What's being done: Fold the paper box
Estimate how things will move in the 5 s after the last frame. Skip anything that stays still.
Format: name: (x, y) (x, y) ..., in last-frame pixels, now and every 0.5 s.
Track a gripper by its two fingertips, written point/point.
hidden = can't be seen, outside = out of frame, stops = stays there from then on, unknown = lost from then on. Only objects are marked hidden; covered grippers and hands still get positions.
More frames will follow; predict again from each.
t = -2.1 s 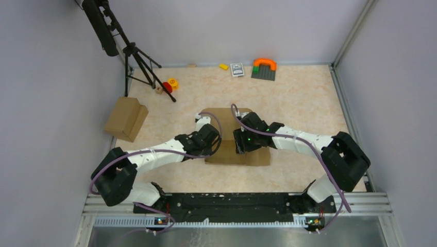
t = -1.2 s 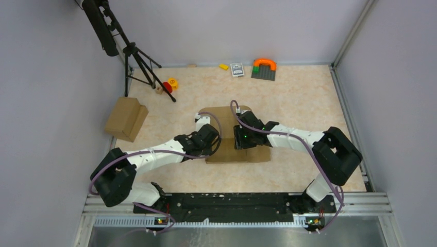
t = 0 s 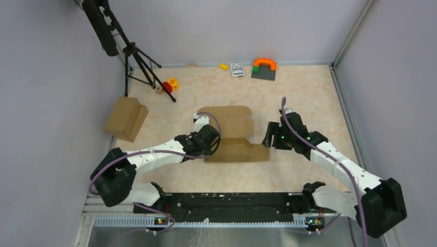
robot's right gripper: (263, 143)/(275, 144) (261, 153)/(264, 154) (256, 150)/(256, 150) (248, 150)/(253, 151) (241, 150)/(249, 150) (237, 151)/(245, 152) (237, 148)/(248, 149) (237, 141)/(244, 143) (244, 146)/(244, 146) (242, 149)/(247, 149) (242, 154)/(249, 154)

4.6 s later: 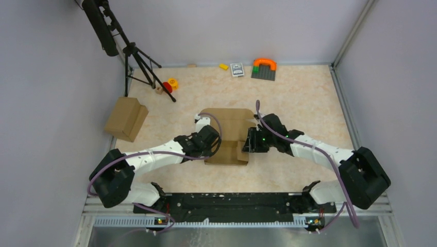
robot's right gripper: (242, 150)/(249, 150) (241, 154)/(248, 154) (243, 157)/(248, 157) (246, 155)/(250, 154) (241, 153)/(248, 152) (243, 152)/(248, 151) (249, 150)/(249, 150) (250, 148)/(250, 148) (248, 149)/(250, 149) (243, 149)/(249, 148) (244, 140)/(258, 138)

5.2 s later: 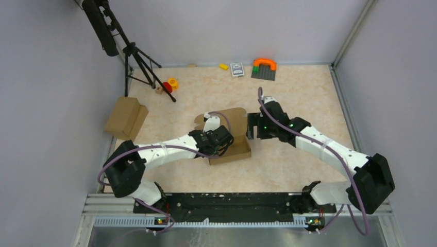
brown cardboard box: (225, 135) (229, 139) (229, 136) (229, 133) (234, 131) (241, 123) (245, 122) (246, 124) (246, 123) (243, 120) (242, 119)
robot's left gripper: (207, 148)/(209, 148) (208, 150)/(208, 150) (208, 151)/(208, 151) (211, 149)/(211, 149) (215, 146)/(215, 146) (223, 135)/(223, 135) (226, 134)/(226, 134) (227, 135)/(228, 135) (223, 137)/(230, 137) (207, 131)/(221, 132) (204, 111)/(219, 113)
robot's right gripper: (247, 134)/(264, 132) (248, 128)/(262, 129) (248, 129)/(249, 129) (249, 123)/(249, 123) (256, 122)/(256, 122) (264, 113)/(264, 113) (266, 115)/(266, 115) (266, 117)/(266, 117) stops

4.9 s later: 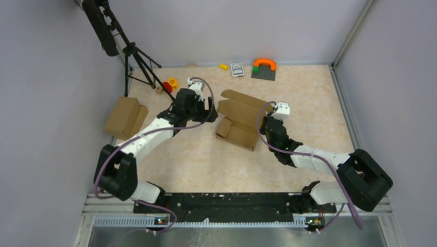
brown cardboard box: (242, 119) (241, 120) (241, 119) (240, 121) (239, 122) (237, 121) (239, 125) (244, 129) (245, 134) (246, 139) (247, 142)
robot's left gripper: (202, 114)/(217, 115) (213, 99)/(224, 102) (222, 108)/(224, 108) (222, 113)/(222, 113) (221, 114)/(221, 114) (218, 115)/(218, 115) (219, 118)/(219, 118) (224, 124)/(224, 124) (225, 130)/(225, 130) (226, 133)/(226, 133) (228, 133)/(228, 133)
robot's right gripper: (264, 118)/(264, 118) (263, 118)/(263, 118) (262, 116)/(262, 116) (260, 115)/(260, 115) (260, 114)/(260, 114) (256, 113)/(256, 113) (257, 115)/(257, 115) (262, 120)/(262, 120) (263, 126)/(263, 126) (260, 129)/(266, 130) (256, 132)/(275, 133)

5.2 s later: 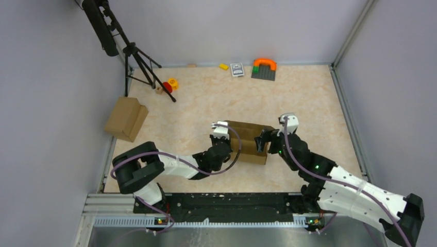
robot's left gripper: (228, 134)/(228, 134) (228, 134)/(228, 134) (228, 135)/(228, 135) (229, 135)/(229, 135) (229, 136)/(229, 136) (229, 137)/(229, 137) (226, 138)/(231, 139) (221, 137)/(227, 138) (221, 155)/(221, 155) (231, 153)/(231, 153) (234, 151)/(234, 151)
robot's right gripper: (255, 136)/(274, 134) (250, 127)/(266, 118) (249, 134)/(260, 125) (246, 132)/(252, 126) (244, 136)/(246, 133) (246, 137)/(251, 132) (249, 136)/(249, 135) (250, 135)/(250, 135) (249, 136)/(249, 136) (246, 139)/(246, 139) (243, 143)/(244, 142)

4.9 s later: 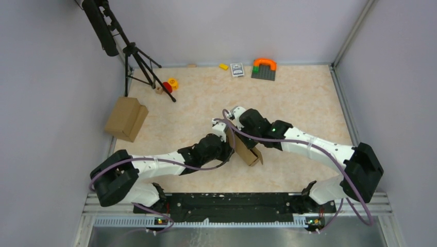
brown cardboard box: (244, 145) (244, 149) (245, 150) (245, 151) (247, 151) (248, 151) (249, 152) (247, 153) (249, 154) (249, 155) (247, 158)
robot's left gripper: (234, 150)/(234, 150) (233, 149)/(233, 149) (232, 147)/(233, 148) (237, 150)/(237, 150) (237, 152)/(238, 152) (226, 144)/(229, 145) (225, 129)/(234, 132) (234, 131)/(239, 133) (236, 133)/(240, 135) (230, 132)/(237, 134) (216, 130)/(225, 135)
robot's right gripper: (242, 142)/(243, 141) (246, 145)/(248, 144) (246, 143)/(252, 141) (246, 146)/(252, 144) (248, 146)/(250, 146) (251, 147)/(253, 147) (251, 148)/(254, 146) (242, 153)/(257, 146) (239, 157)/(255, 150) (244, 156)/(253, 152) (242, 161)/(249, 156)

